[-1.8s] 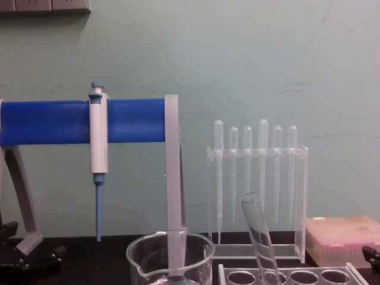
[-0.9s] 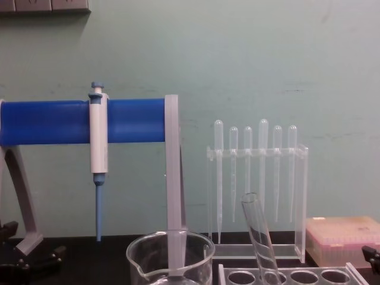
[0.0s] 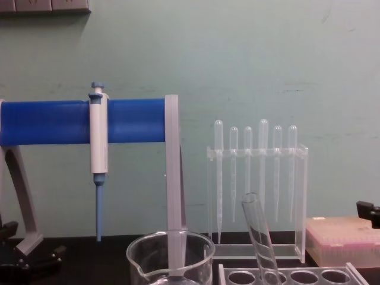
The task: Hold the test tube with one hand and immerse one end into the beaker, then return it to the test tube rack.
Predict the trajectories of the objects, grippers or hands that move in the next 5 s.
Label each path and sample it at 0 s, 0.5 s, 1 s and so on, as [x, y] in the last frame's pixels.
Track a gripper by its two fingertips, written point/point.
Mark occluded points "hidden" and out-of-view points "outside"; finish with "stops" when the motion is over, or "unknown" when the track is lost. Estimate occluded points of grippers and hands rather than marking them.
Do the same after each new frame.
glass test tube: [266, 262] [266, 262] [266, 262] [266, 262] [266, 262] [266, 262] [266, 261] [266, 261] [272, 255] [278, 218] [269, 183]
robot's right gripper: [362, 210]/outside outside [356, 269]/[351, 220] [301, 260]/[305, 217] [263, 259]/[272, 216] [253, 261]/[263, 218] [253, 254]/[260, 222] [258, 243]/[261, 231] [264, 238]/[266, 228] [279, 187]/[283, 181] [269, 148]/[272, 144]

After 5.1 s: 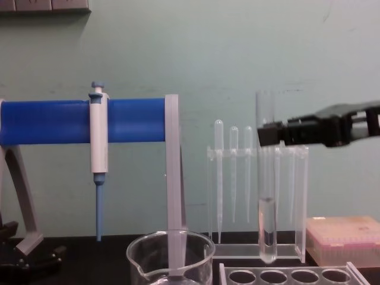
glass test tube: [267, 177] [265, 166] [264, 158] stops
robot's right gripper: [265, 139]/[269, 135] [262, 120]/[266, 117] stops

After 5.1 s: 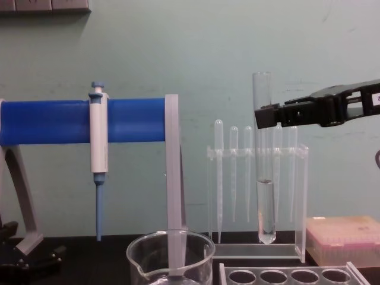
glass test tube: [264, 158] [264, 158] [264, 158] [259, 153] [223, 139] [183, 145] [174, 190] [173, 221] [177, 238] [177, 241] [176, 243]
robot's right gripper: [263, 121]/[267, 117] [263, 121]/[267, 117] [263, 121]/[267, 117] [262, 121]/[266, 117] [226, 97]/[230, 94] [180, 101]/[185, 98] [173, 154]/[178, 149] [171, 190]/[176, 184] [175, 207]/[181, 200] [175, 215]/[180, 208] [175, 215]/[180, 208]

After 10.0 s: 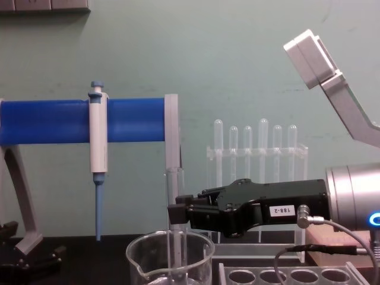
glass test tube: [176, 243] [176, 242] [176, 232] [183, 186] [219, 143] [270, 170] [282, 197] [283, 218] [284, 233] [282, 243] [281, 252]
robot's right gripper: [175, 214]/[180, 207] [175, 214]/[180, 207] [175, 206]/[180, 199] [176, 144]/[181, 139] [216, 93]/[221, 89] [279, 133]/[282, 128] [287, 166]/[290, 160] [285, 182]/[288, 175] [283, 206]/[286, 199] [280, 225]/[283, 217] [280, 231]/[283, 223]

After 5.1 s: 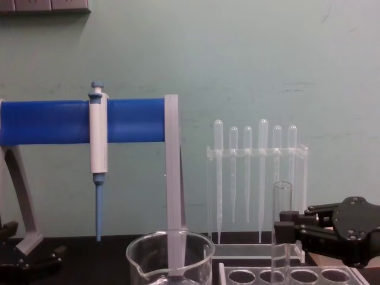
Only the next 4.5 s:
glass test tube: [281, 255] [281, 257] [281, 264] stops
robot's right gripper: [280, 232]/[284, 224] [277, 234]/[283, 221] [271, 238]/[284, 209] [280, 184]/[299, 159] [311, 180]/[347, 172] [329, 200]/[374, 191] [332, 200]/[379, 191] stops

